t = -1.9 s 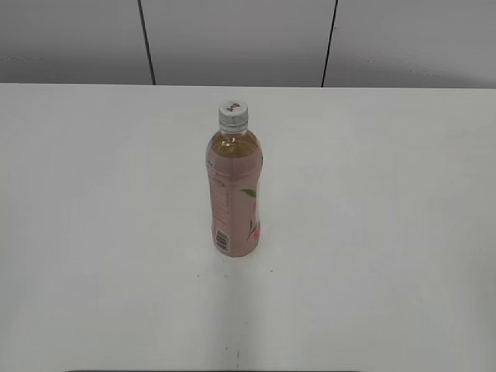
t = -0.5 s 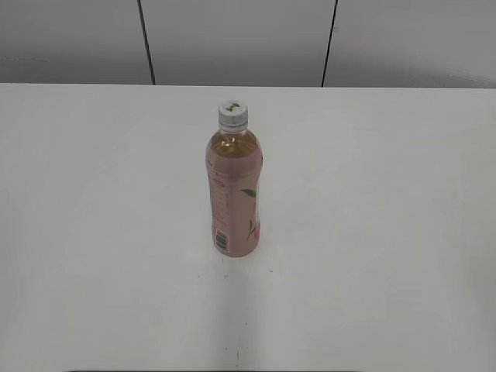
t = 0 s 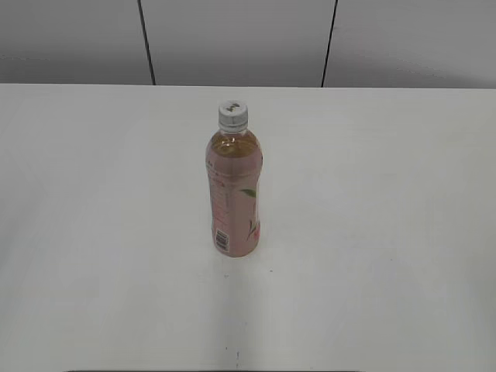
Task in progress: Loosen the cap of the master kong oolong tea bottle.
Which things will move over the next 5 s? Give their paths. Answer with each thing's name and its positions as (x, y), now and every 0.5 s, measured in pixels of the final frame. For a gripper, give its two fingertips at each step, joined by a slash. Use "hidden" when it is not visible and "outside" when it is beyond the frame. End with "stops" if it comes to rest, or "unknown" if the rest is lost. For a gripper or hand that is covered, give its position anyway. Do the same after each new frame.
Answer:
pink-labeled oolong tea bottle: (234, 186) (234, 186) (234, 186) (234, 186) (234, 186) (234, 186) (234, 186) (234, 186) (235, 188) (268, 199) (274, 206)
white bottle cap: (233, 113) (233, 113) (233, 113) (233, 113) (233, 113) (233, 113) (233, 113) (233, 113) (236, 115) (272, 123) (278, 130)
robot's left gripper: outside outside (57, 110)/(79, 114) (137, 209)/(164, 232) (170, 200)/(197, 231) (205, 179)/(229, 207) (236, 174)/(260, 202) (243, 174)/(259, 191) (244, 174)/(260, 193) (280, 184)/(296, 206) (281, 192)/(298, 213)

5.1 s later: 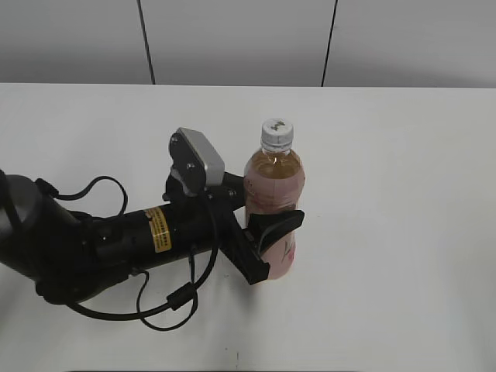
white bottle cap: (277, 132) (279, 133) (282, 136) (283, 136) (282, 136) (281, 136) (281, 137) (282, 137) (282, 137) stops
robot's right gripper: outside outside (310, 127)/(351, 125) (266, 137)/(309, 137) (266, 134)/(297, 135) (274, 139)/(294, 135) (292, 145)/(294, 131) (299, 146)/(301, 130) (272, 126)/(312, 116) (264, 145)/(304, 140) (280, 150)/(292, 134)

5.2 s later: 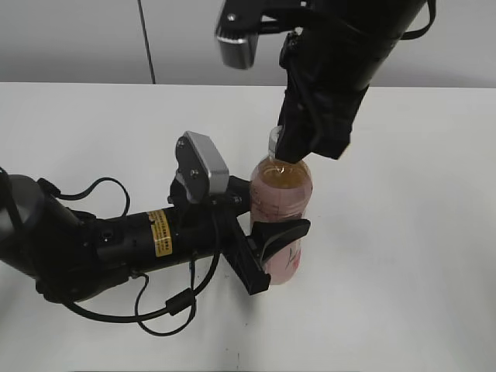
robot's right gripper: (288, 154)/(286, 132) (295, 160)/(284, 126) (268, 123)/(299, 92) (262, 138)/(315, 135) (263, 140)/(297, 139) (274, 148)/(292, 136) (290, 156)/(281, 133) (280, 160)/(280, 117) (246, 100)/(298, 95) (246, 114)/(300, 112) (256, 134)/(301, 131)

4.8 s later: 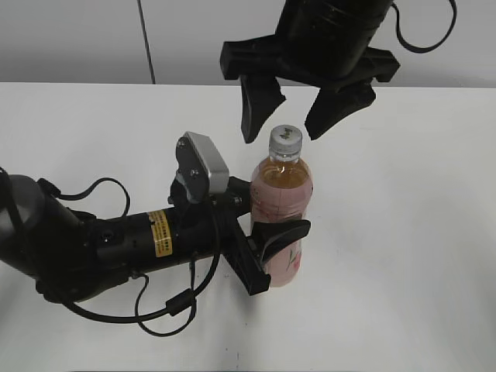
robot's right gripper: (252, 134)/(305, 131) (261, 134)/(297, 132) (260, 134)/(296, 132) (264, 148)/(300, 145) (261, 142)/(297, 139) (269, 138)/(295, 136) (279, 146)/(283, 127) (285, 149)/(277, 127) (277, 146)/(288, 109) (262, 121)/(312, 115) (257, 128)/(308, 125)

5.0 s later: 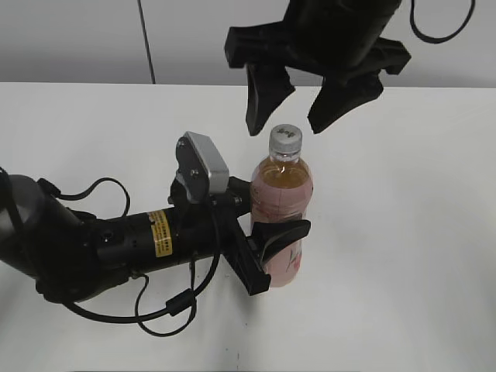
white bottle cap: (286, 138) (286, 138) (285, 138) (293, 128) (312, 105) (332, 83) (425, 169) (444, 237) (407, 262) (400, 267) (399, 267)
robot's left gripper: (289, 200)/(305, 223) (289, 200)/(305, 223) (289, 200)/(305, 223) (289, 199)/(305, 222) (289, 199)/(305, 222) (290, 200)/(305, 223) (294, 207)/(308, 232) (295, 208)/(309, 233) (295, 208)/(309, 233) (295, 208)/(309, 233) (295, 206)/(311, 237)
robot's right gripper: (257, 128)/(308, 125) (256, 134)/(301, 132) (260, 139)/(295, 137) (271, 144)/(288, 133) (278, 147)/(279, 127) (313, 90)/(325, 71) (425, 151)/(446, 143) (433, 246)/(453, 241) (393, 266)/(411, 263) (384, 267)/(417, 259) (382, 269)/(416, 262)

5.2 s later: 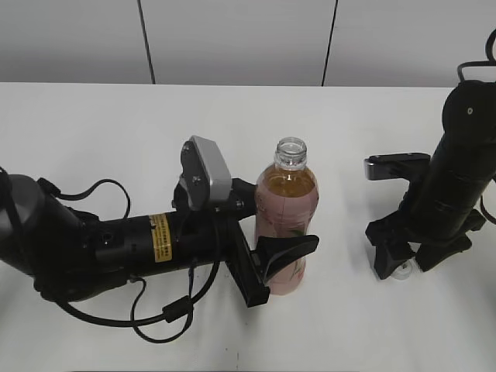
robot's left gripper: (295, 206)/(312, 237) (278, 209)/(293, 240) (244, 213)/(257, 244) (195, 127)/(214, 151) (89, 143)/(118, 147) (37, 138)/(70, 136) outside outside stops
robot's right gripper: (383, 272)/(418, 264) (385, 274)/(419, 267) (386, 257)/(421, 251) (385, 255)/(420, 249) (382, 255)/(417, 249) (398, 238)/(437, 233) (479, 262)/outside outside outside stops

